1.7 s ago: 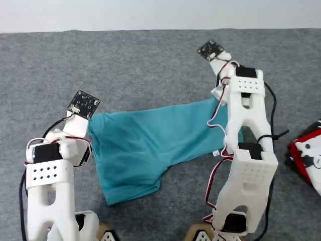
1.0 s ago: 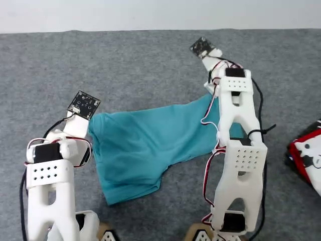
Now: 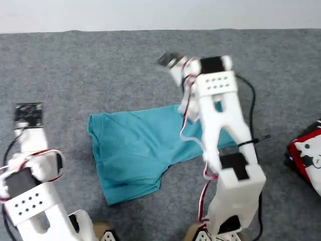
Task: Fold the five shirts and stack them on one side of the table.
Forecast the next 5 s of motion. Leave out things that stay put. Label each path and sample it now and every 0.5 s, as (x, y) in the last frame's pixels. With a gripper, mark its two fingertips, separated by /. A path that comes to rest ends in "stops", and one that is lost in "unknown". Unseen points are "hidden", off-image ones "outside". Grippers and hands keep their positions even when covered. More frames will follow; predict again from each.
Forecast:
left gripper: (44, 177)/(39, 177) (28, 193)/(23, 194) (21, 199)/(17, 201) (21, 200)/(17, 202) (21, 200)/(17, 202) (21, 200)/(17, 202) (22, 200)/(18, 202) (23, 200)/(19, 202) (23, 200)/(19, 202) (24, 198)/(20, 200) (27, 196)/(23, 198)
right gripper: (194, 122)/(201, 114) (157, 164)/(159, 154) (138, 186)/(138, 177) (136, 188)/(135, 182) (134, 174)/(134, 171) (136, 152)/(137, 149) (141, 140)/(142, 136) (147, 136)/(149, 132) (142, 140)/(144, 133) (144, 152)/(146, 142) (150, 145)/(152, 141)

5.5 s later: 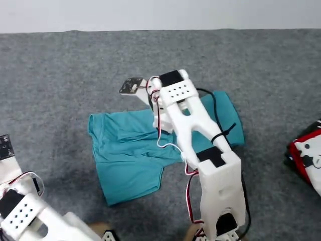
right gripper: (167, 133)/(168, 129) (160, 135)/(163, 127) (133, 144)/(135, 135) (135, 134)/(137, 129) (125, 147)/(126, 144) (126, 141)/(127, 136) (125, 154)/(127, 149) (127, 142)/(129, 136) (138, 143)/(141, 136) (151, 149)/(154, 141) (164, 155)/(168, 146)

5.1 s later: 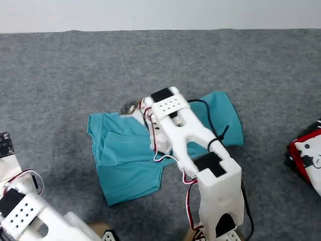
left gripper: (27, 193)/(23, 195) (27, 193)/(23, 195) (26, 193)/(22, 195) (26, 193)/(22, 195) (26, 193)/(22, 195) (26, 193)/(22, 195) (26, 193)/(22, 195) (26, 193)/(22, 195) (27, 192)/(23, 194) (32, 179)/(28, 181) (47, 155)/(43, 155)
right gripper: (167, 156)/(171, 147) (165, 165)/(168, 159) (160, 177)/(162, 173) (164, 176)/(166, 172) (173, 160)/(175, 156) (175, 139)/(177, 135) (175, 133)/(178, 129) (176, 132)/(179, 126) (186, 144)/(190, 136) (201, 145)/(206, 138) (220, 137)/(229, 132)

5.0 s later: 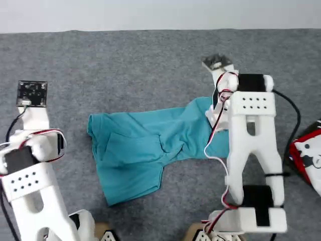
teal shirt: (158, 144) (158, 144) (158, 144) (158, 144) (158, 144) (158, 144) (153, 142) (150, 141) stops
left gripper: (47, 155)/(43, 155) (46, 153)/(42, 153) (48, 152)/(43, 152) (79, 128)/(69, 125) (97, 123)/(83, 117) (101, 124)/(90, 119) (89, 119)/(83, 116) (86, 118)/(77, 114) (85, 108)/(73, 104) (74, 103)/(61, 100) (63, 106)/(50, 104)
right gripper: (220, 137)/(229, 132) (236, 115)/(247, 114) (247, 118)/(258, 119) (234, 128)/(245, 127) (239, 139)/(250, 137) (244, 141)/(255, 140) (244, 142)/(255, 140) (239, 141)/(250, 138) (235, 142)/(246, 139) (227, 146)/(245, 146) (217, 148)/(241, 152)

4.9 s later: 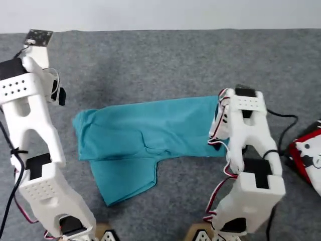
left gripper: (63, 105)/(50, 104) (64, 107)/(51, 106) (64, 108)/(51, 106) (64, 108)/(51, 106) (64, 108)/(51, 106) (65, 112)/(52, 109) stops
right gripper: (217, 150)/(244, 154) (217, 144)/(232, 145) (217, 139)/(227, 140) (218, 136)/(235, 138) (218, 133)/(243, 136) (214, 142)/(237, 141) (217, 142)/(238, 140) (226, 141)/(239, 139) (227, 139)/(244, 139) (223, 139)/(241, 139) (231, 135)/(238, 135)

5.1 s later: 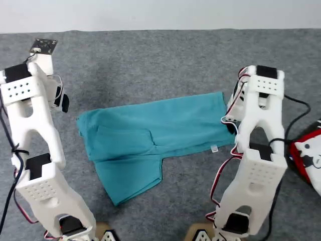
left gripper: (65, 112)/(52, 109) (65, 112)/(52, 109) (54, 108)/(41, 107) (38, 102)/(25, 104) outside outside outside outside outside outside outside
right gripper: (233, 134)/(237, 134) (237, 136)/(249, 137) (230, 129)/(252, 128) (202, 130)/(221, 122) (161, 168)/(167, 154) (127, 201)/(122, 183) (123, 210)/(117, 197) (118, 202)/(116, 198) (117, 180)/(116, 176) (116, 163)/(115, 159) (115, 146)/(115, 142)

